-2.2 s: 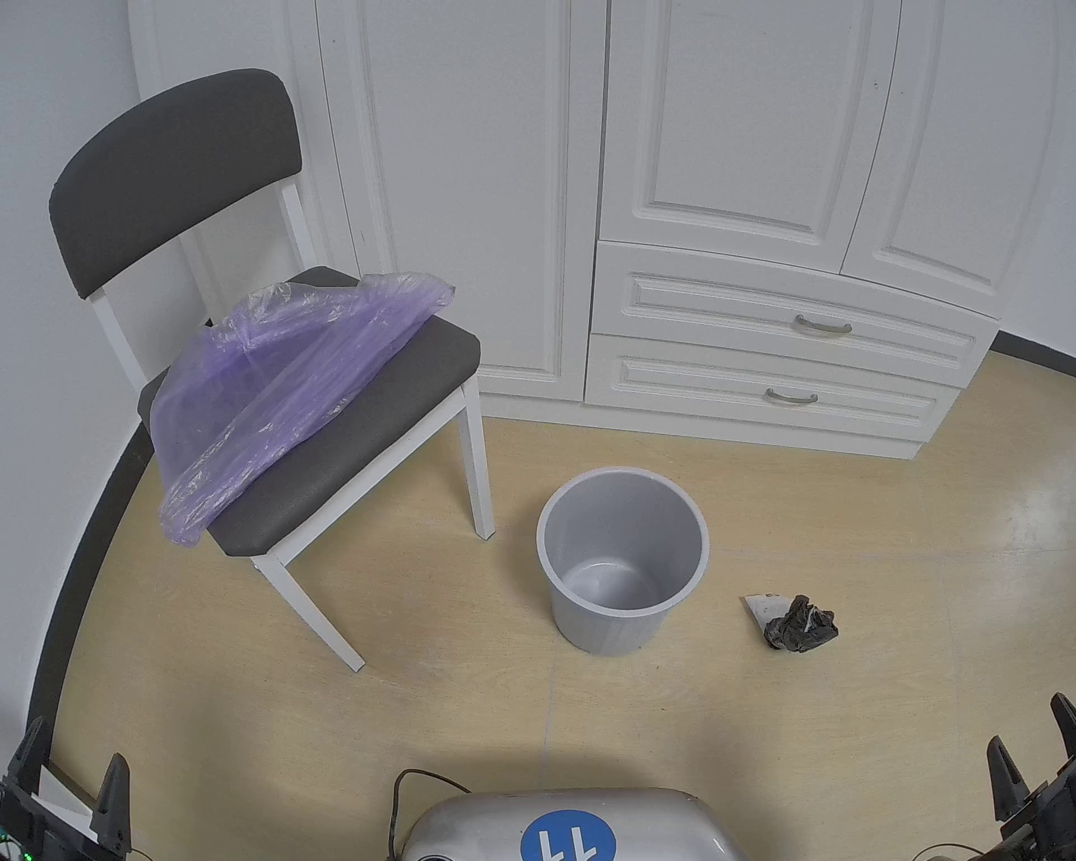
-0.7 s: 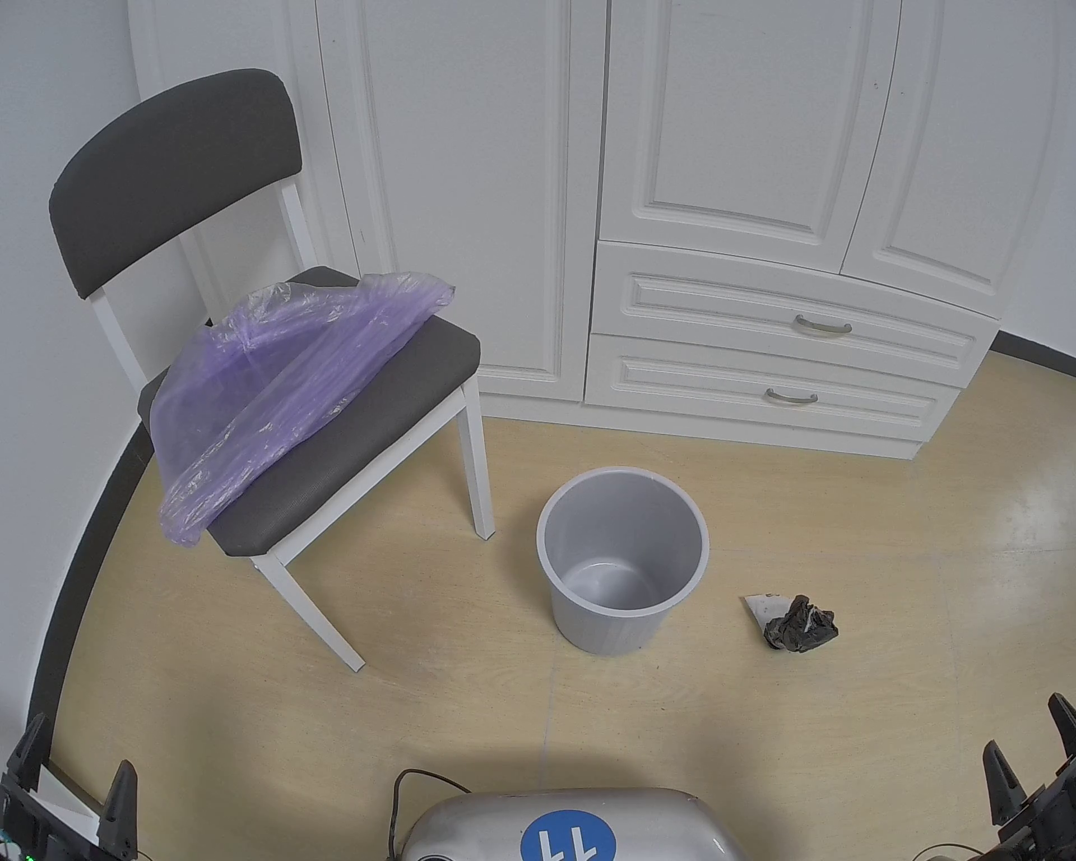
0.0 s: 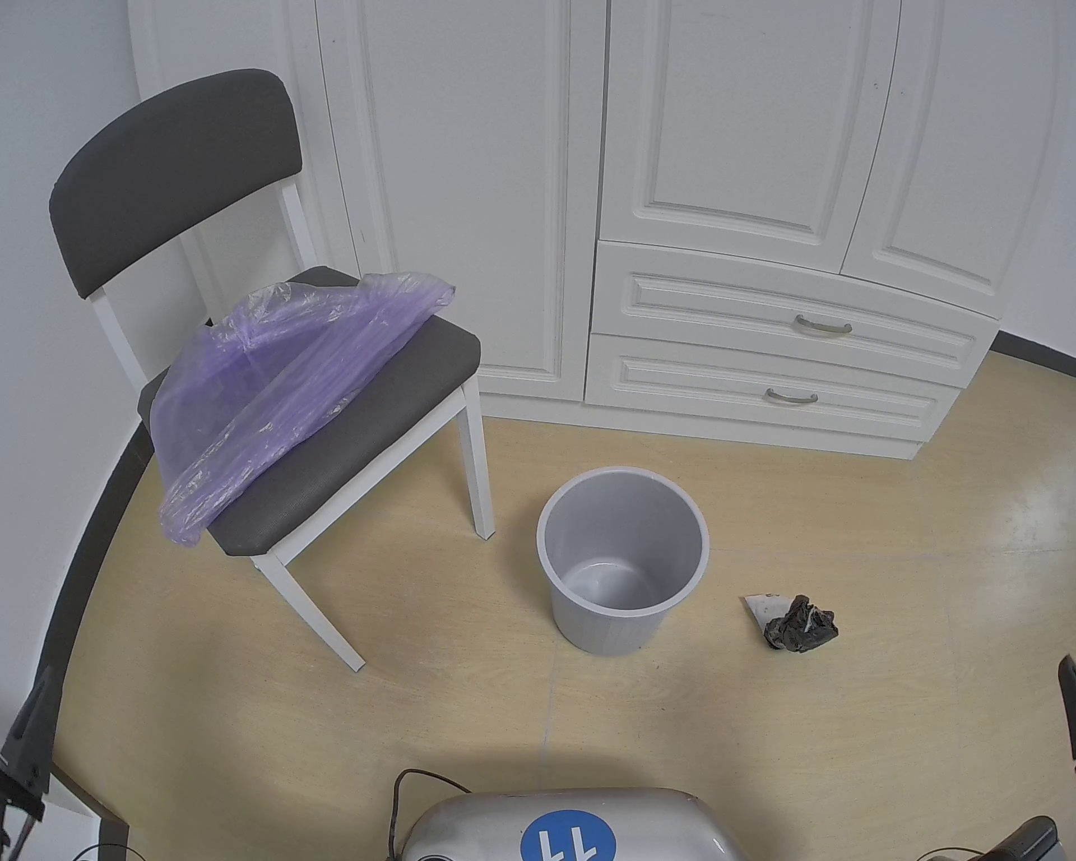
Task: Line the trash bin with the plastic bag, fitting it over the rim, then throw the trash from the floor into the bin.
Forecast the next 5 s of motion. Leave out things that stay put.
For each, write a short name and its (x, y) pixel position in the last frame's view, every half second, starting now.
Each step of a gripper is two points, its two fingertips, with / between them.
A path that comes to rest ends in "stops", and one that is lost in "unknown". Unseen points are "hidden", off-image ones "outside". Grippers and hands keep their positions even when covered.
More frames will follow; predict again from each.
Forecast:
robot's left gripper: outside/(51, 668) (53, 520)/(137, 557) (113, 475)/(193, 516) (138, 467)/(213, 508) (117, 432)/(193, 468) (125, 382)/(202, 414) (161, 418)/(237, 455) (138, 416)/(212, 446) (151, 410)/(223, 444) (184, 422)/(194, 427) (197, 427)/(202, 429)
robot's right gripper: (1065, 658)/outside (1040, 438)/outside (979, 414)/(1027, 423) (977, 414)/(1026, 424) (987, 405)/(1035, 418) (992, 400)/(1039, 414) (999, 397)/(1044, 409) (1003, 397)/(1046, 409) (1004, 397)/(1048, 410) (1006, 401)/(1049, 414) (1015, 401)/(1056, 412)

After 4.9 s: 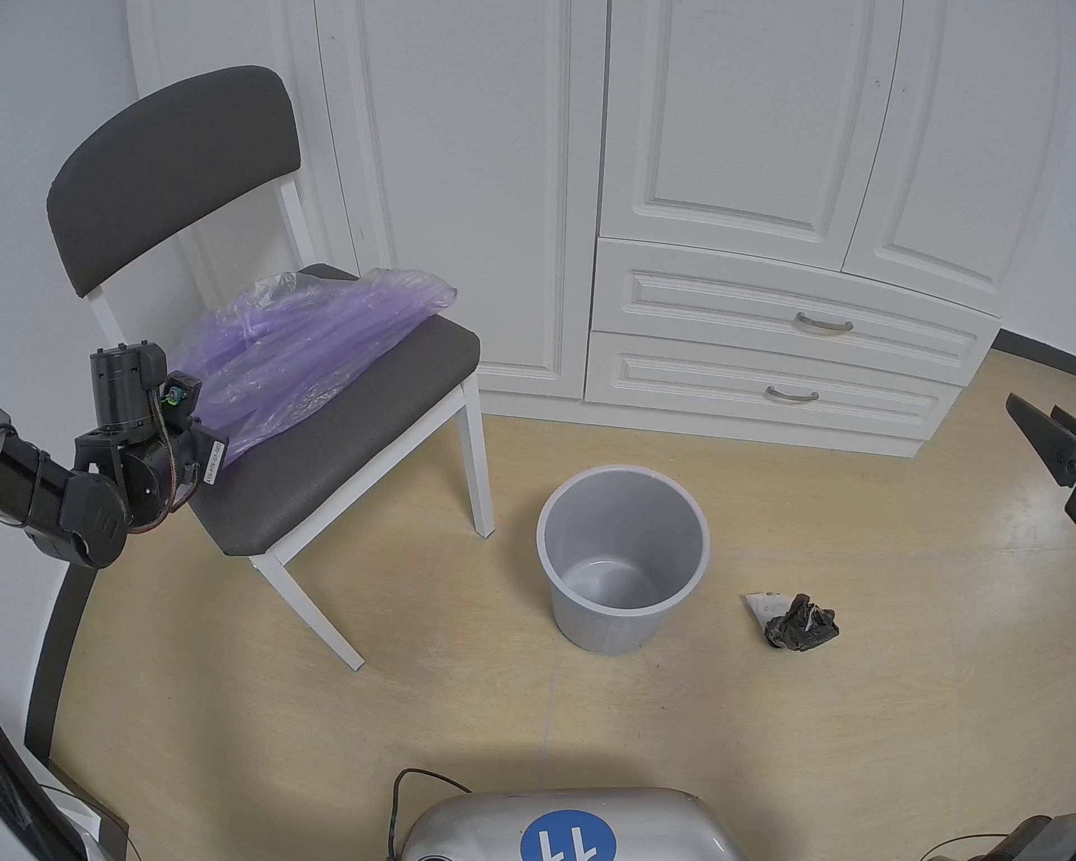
purple plastic bag: (296, 363) (296, 383) (312, 400) (327, 416) (352, 418) (401, 420) (480, 455) (521, 481) (535, 460) (534, 411) (515, 365)
robot's left gripper: (192, 421)/(196, 423) (211, 434)/(216, 435) (231, 418)/(236, 420) (223, 406)/(227, 407) (256, 361)/(261, 362) (352, 246)/(358, 247) (421, 264)/(427, 265) (461, 293)/(467, 294) (502, 264)/(508, 265) (483, 207)/(490, 207) (463, 166)/(469, 165)
robot's right gripper: (1013, 402)/(1054, 413) (1023, 403)/(1065, 414) (1027, 396)/(1073, 402) (1019, 344)/(1064, 354) (951, 390)/(1013, 392) (905, 444)/(973, 431) (873, 480)/(944, 460) (871, 483)/(941, 464) (795, 448)/(866, 455) (699, 621)/(780, 596) (641, 582)/(703, 601)

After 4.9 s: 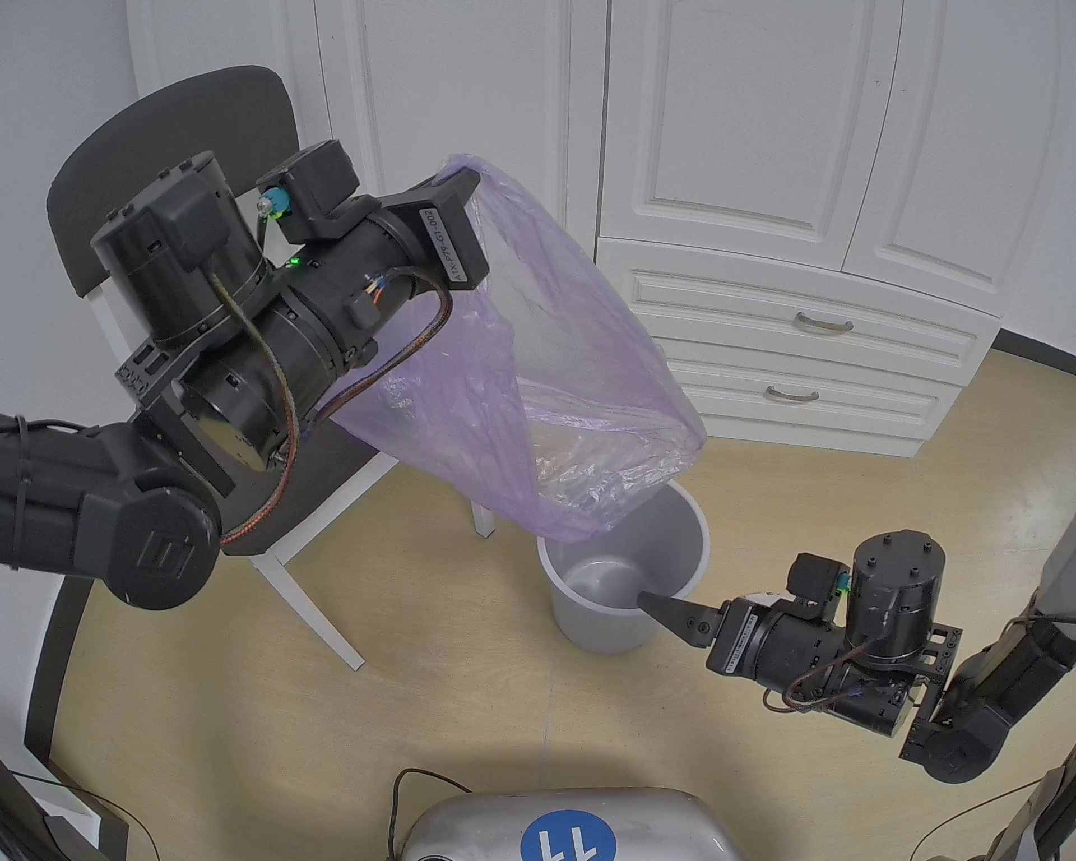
purple plastic bag: (516, 368) (511, 351) (551, 382) (592, 398) (603, 401) (623, 424) (657, 445) (685, 436) (696, 431) (694, 435) (680, 459)
robot's left gripper: (464, 171)/(470, 170) (484, 142)/(491, 141) (535, 147)/(544, 145) (535, 134)/(544, 132) (542, 145)/(551, 143) (540, 173)/(548, 172) (542, 263)/(549, 263) (510, 321)/(516, 322) (489, 366)/(495, 367) (471, 376)/(476, 377) (447, 370)/(452, 371)
robot's right gripper: (645, 598)/(710, 614) (640, 570)/(689, 603) (646, 549)/(694, 587) (645, 552)/(693, 589) (671, 566)/(680, 572) (695, 560)/(698, 561) (746, 514)/(750, 514) (814, 466)/(819, 467) (859, 449)/(863, 449) (879, 455)/(884, 455) (902, 483)/(906, 482)

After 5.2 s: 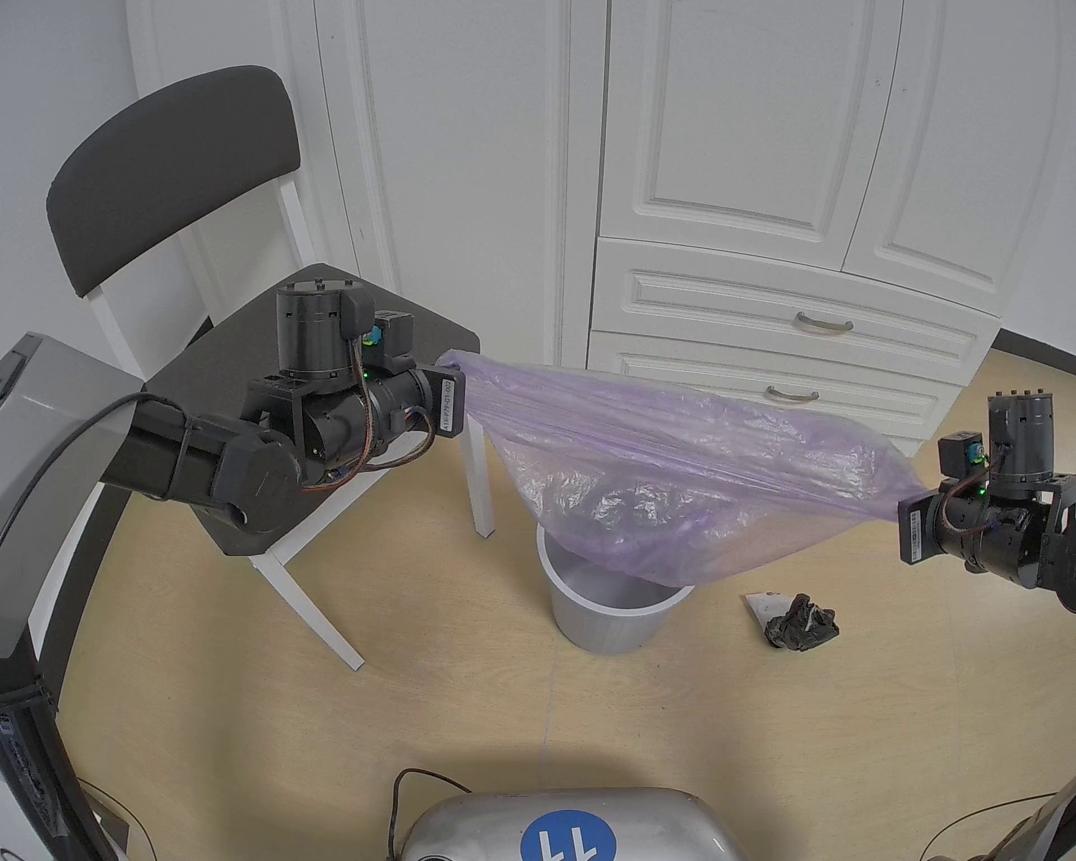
purple plastic bag: (674, 471) (683, 465) (693, 459) (682, 479) (666, 506) (651, 533) (635, 543) (630, 548) (632, 556) (629, 560) (634, 552)
robot's left gripper: (445, 367)/(450, 368) (460, 344)/(465, 345) (558, 346)/(564, 347) (655, 409)/(661, 410) (652, 418)/(657, 419) (648, 429)/(653, 430) (641, 441)/(645, 442) (635, 453)/(639, 454) (620, 451)/(624, 452) (608, 462)/(612, 463) (584, 454)/(588, 454)
robot's right gripper: (906, 502)/(910, 501) (901, 461)/(905, 459) (835, 460)/(839, 457) (768, 501)/(773, 499) (731, 510)/(736, 508) (715, 524)/(719, 523) (678, 557)/(682, 556) (664, 594)/(668, 594) (638, 645)/(642, 644) (639, 664)/(642, 663) (706, 577)/(710, 577)

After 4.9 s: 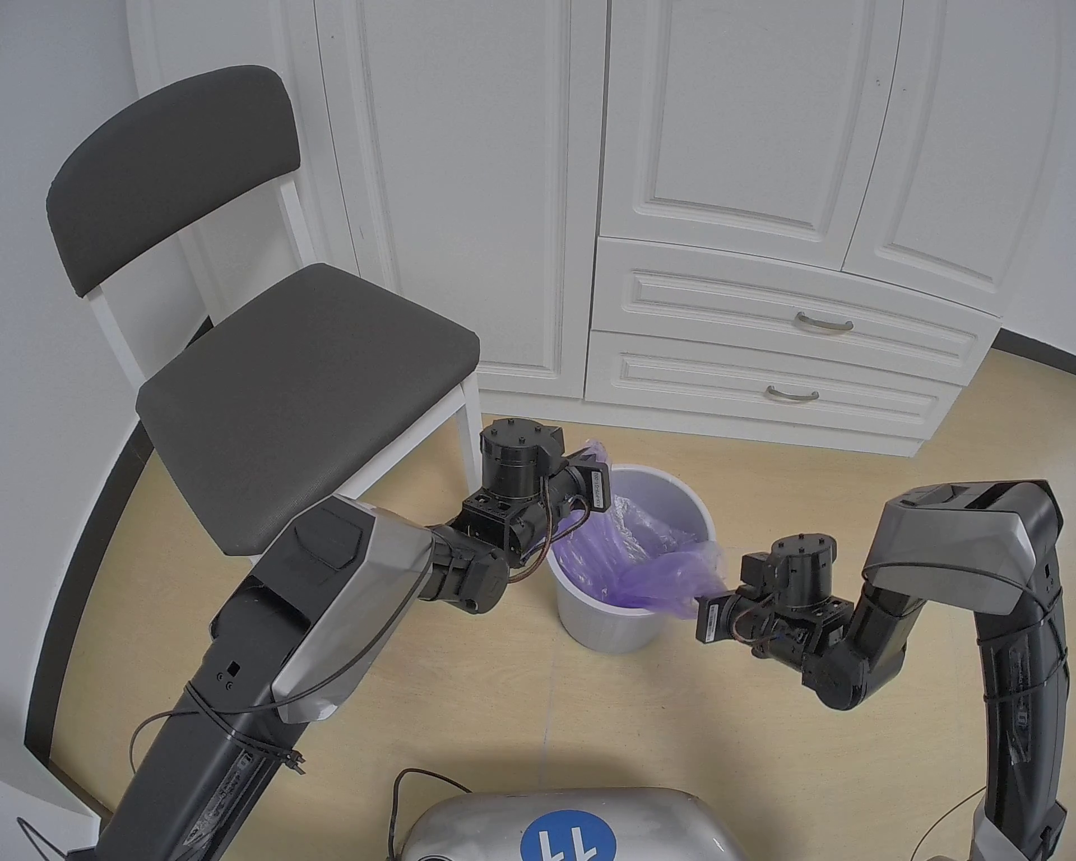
purple plastic bag: (632, 553) (639, 548) (642, 541) (648, 541) (652, 540) (653, 540) (655, 540) (653, 548) (650, 561) (647, 581) (645, 583)
robot's left gripper: (591, 451)/(594, 451) (559, 453)/(563, 453) (519, 450)/(523, 449) (493, 464)/(497, 464) (481, 464)/(485, 465) (488, 469)/(492, 469) (535, 465)/(539, 465) (539, 464)/(543, 464) (514, 504)/(518, 504) (497, 537)/(501, 538) (495, 538)/(498, 539)
robot's right gripper: (697, 593)/(701, 593) (740, 535)/(744, 535) (770, 540)/(774, 540) (795, 559)/(799, 559) (813, 572)/(816, 571) (812, 587)/(815, 586) (815, 555)/(818, 554) (790, 528)/(793, 529) (795, 600)/(798, 599) (806, 633)/(809, 631) (806, 642)/(809, 640)

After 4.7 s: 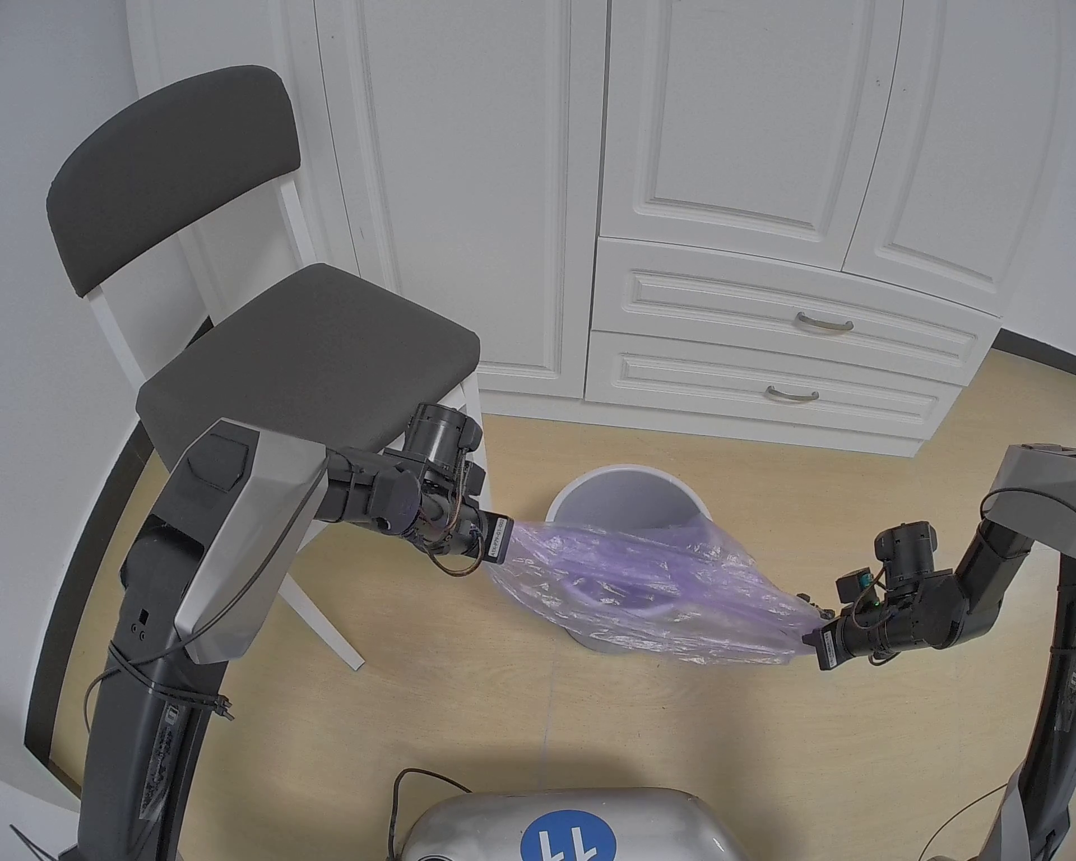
purple plastic bag: (646, 590) (645, 579) (644, 567) (643, 561) (642, 563) (642, 563) (642, 564) (642, 566) (642, 567) (642, 568) (656, 573)
robot's left gripper: (493, 541)/(497, 541) (500, 538)/(504, 539) (516, 519)/(520, 519) (494, 520)/(498, 521) (486, 529)/(490, 530) (489, 529)/(493, 530) (466, 527)/(519, 538) (445, 532)/(508, 547) stops
robot's right gripper: (807, 640)/(810, 639) (804, 632)/(807, 630) (783, 574)/(786, 574) (780, 560)/(783, 560) (783, 572)/(786, 572) (757, 578)/(813, 571) (706, 573)/(772, 558) (622, 589)/(686, 544) (581, 591)/(638, 541) (587, 625)/(641, 577) (630, 651)/(682, 605)

